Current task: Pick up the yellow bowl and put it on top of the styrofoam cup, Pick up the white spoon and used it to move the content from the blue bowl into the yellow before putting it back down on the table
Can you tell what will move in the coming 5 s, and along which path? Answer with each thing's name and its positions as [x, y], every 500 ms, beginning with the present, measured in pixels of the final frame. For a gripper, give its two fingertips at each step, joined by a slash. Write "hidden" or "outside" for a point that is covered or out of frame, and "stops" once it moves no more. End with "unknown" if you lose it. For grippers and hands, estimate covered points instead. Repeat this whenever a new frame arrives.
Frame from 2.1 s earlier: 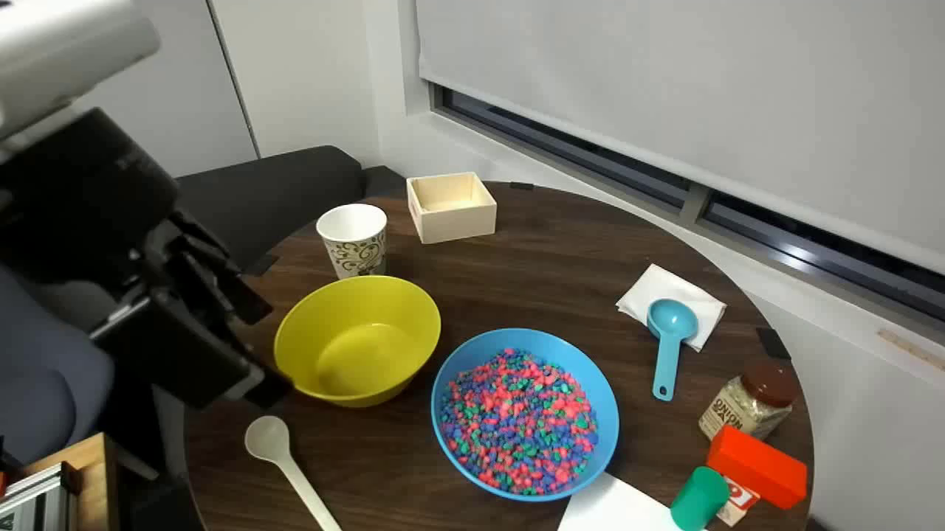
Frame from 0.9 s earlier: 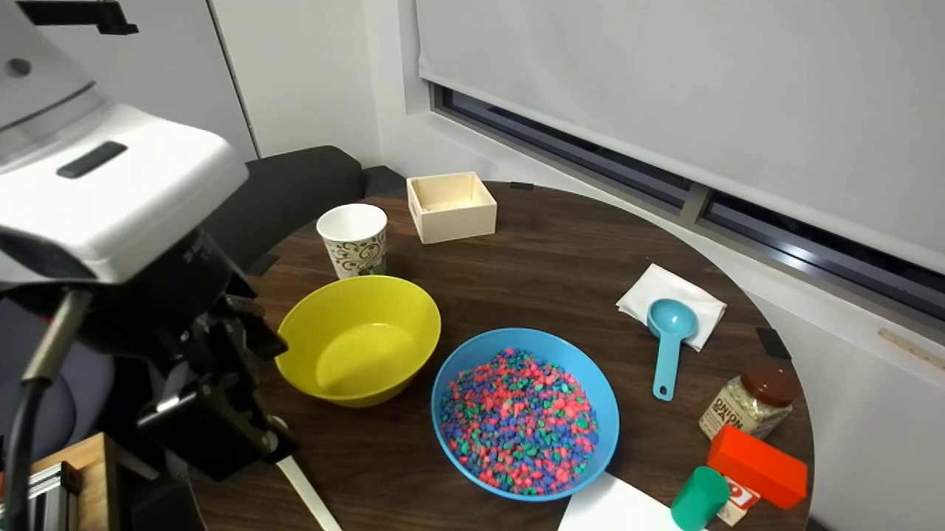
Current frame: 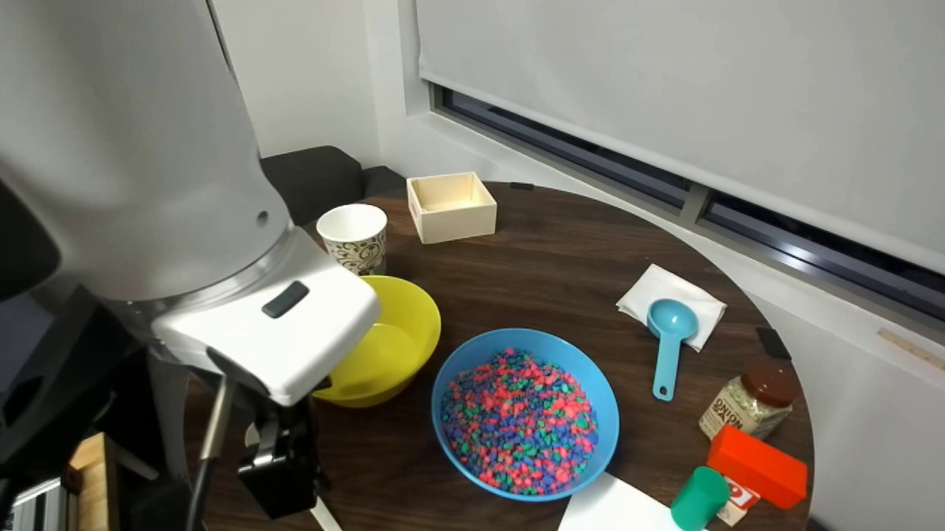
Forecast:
gripper: [317, 485]/[320, 389] [338, 472]/[341, 380] [344, 459]/[349, 385] [352, 431]/[354, 410] [356, 420]/[356, 411] [364, 414]/[363, 406] [368, 395]/[367, 386] [369, 390]/[366, 378] [363, 430]/[349, 368] [372, 451]/[355, 364] [372, 431]/[361, 364]

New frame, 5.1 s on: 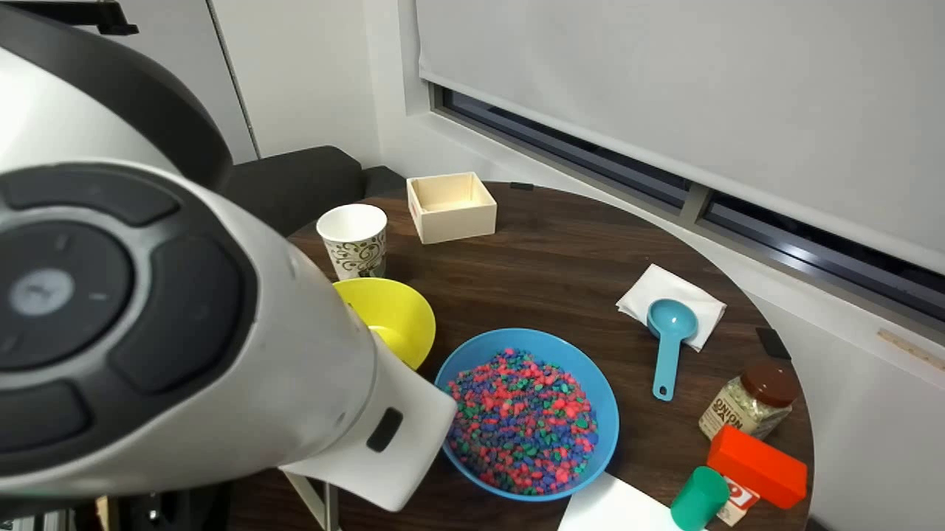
yellow bowl: [353, 342] [357, 330] [354, 323] [363, 316] hidden [362, 255] [360, 218] [348, 183] [341, 183] [336, 188] [333, 190]
gripper: [372, 427]/[362, 366] [370, 399]/[369, 388] [363, 395]/[363, 391] [376, 392]/[376, 387] [391, 356]/[390, 352] [401, 312]/[399, 308] [398, 265]/[395, 261] [384, 227]/[381, 223] [371, 223]/[369, 220] [385, 226]/[383, 223] [384, 226]/[382, 223]

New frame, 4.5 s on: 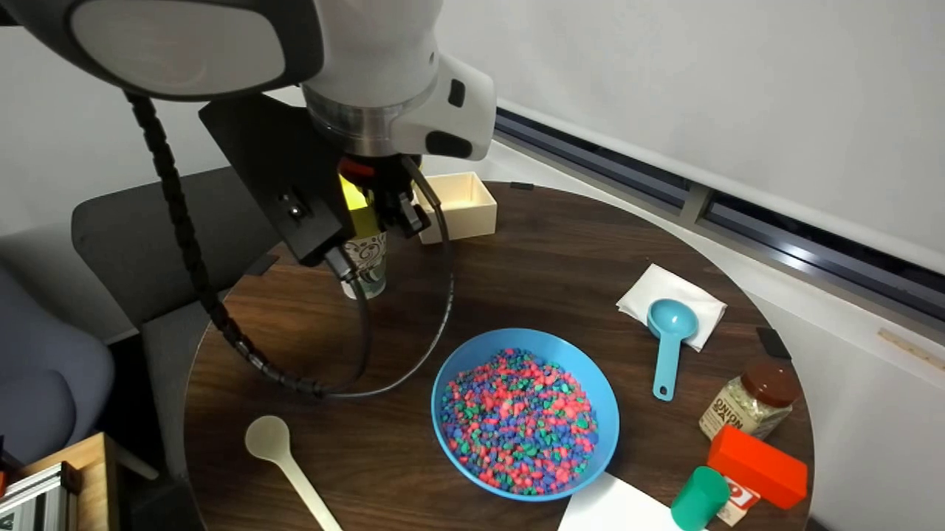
gripper: [386, 226]/[383, 223] [384, 226]/[382, 223] [379, 230]/[377, 227] [379, 231]/[377, 228] [381, 230]/[378, 227] [382, 230]/[380, 228] [391, 242]/[369, 215] [406, 247]/[363, 194] [398, 258]/[360, 200] [393, 253]/[357, 193] [345, 238]/[338, 174]

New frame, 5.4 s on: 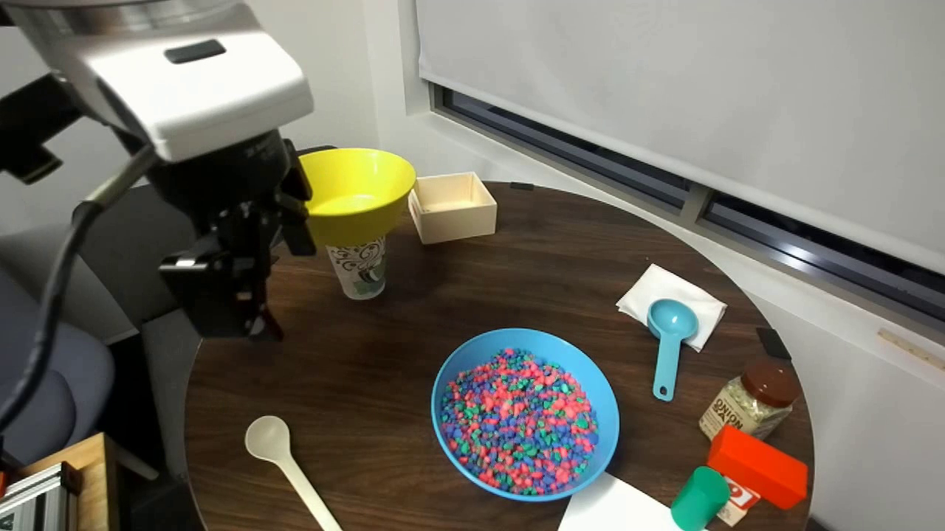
white spoon: [297, 479] [297, 479] [297, 479] [297, 479] [297, 479] [297, 479] [310, 471] [341, 450] [373, 429] [441, 431] [552, 459]
gripper: [272, 334]/[303, 256] [256, 352]/[294, 269] [229, 431]/[294, 337] [198, 500]/[279, 399] [236, 515]/[307, 417] [267, 525]/[325, 438] [297, 497]/[318, 465] [307, 486]/[315, 473] [361, 447]/[369, 433] [441, 467]/[448, 448] [552, 489]/[555, 468]

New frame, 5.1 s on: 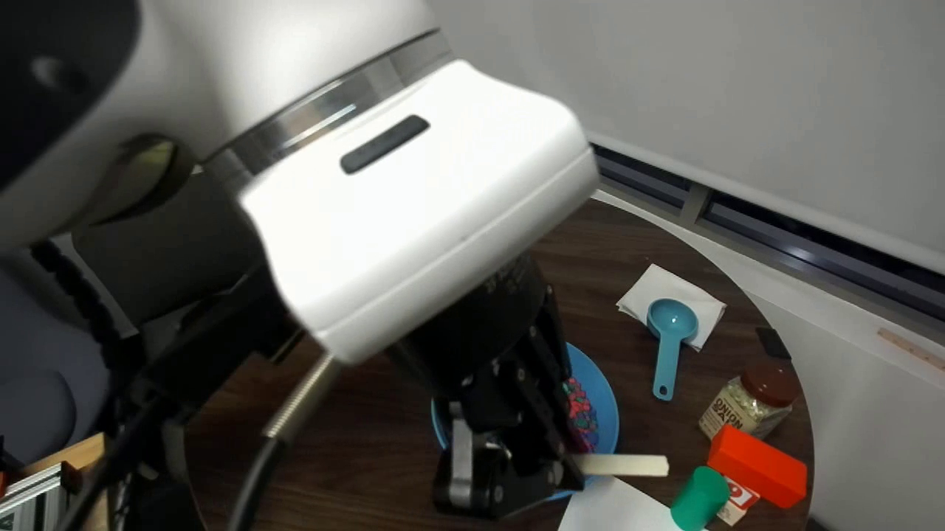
white spoon: [567, 463] [600, 425] [587, 413] [566, 407] [556, 401] [550, 403] [544, 404] [528, 400] [521, 397] [525, 355] [503, 275]
spoonful of colorful beads: hidden [487, 401] [487, 401] [487, 401] [487, 401] hidden hidden hidden hidden hidden [443, 261]
gripper: [566, 482]/[568, 461] [607, 432]/[608, 415] [600, 424]/[601, 410] [575, 415]/[576, 402] [566, 408]/[568, 396] [557, 409]/[560, 397] [558, 423]/[562, 411] [525, 411]/[532, 399] [518, 404]/[525, 392] [535, 375]/[542, 363] [517, 278]/[523, 268]

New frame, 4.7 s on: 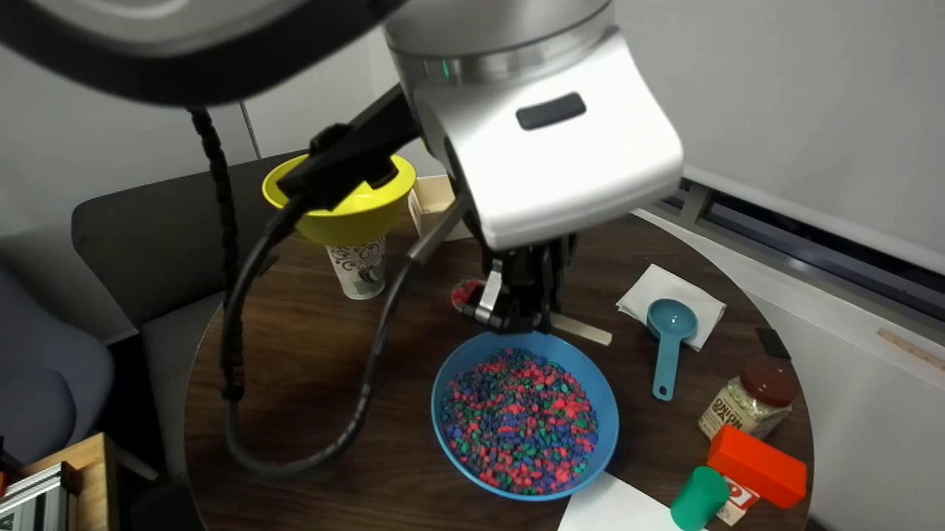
white spoon: [529, 314] [482, 241] [457, 181] [441, 154] [429, 141] [428, 140] [390, 131] [388, 112] [402, 90] [407, 68] [406, 53]
spoonful of colorful beads: [467, 295] [422, 231] [401, 179] [388, 160] [379, 154] [378, 155] [344, 151] [343, 146] [356, 159] [357, 184] [351, 194]
gripper: [538, 327]/[545, 315] [495, 253]/[500, 243] [468, 190]/[473, 182] [450, 148]/[454, 141] [445, 149]/[448, 142] [451, 145]/[453, 140] [402, 129]/[403, 124] [399, 113]/[399, 110] [423, 80]/[423, 79] [419, 53]/[419, 54] [420, 16]/[419, 19]

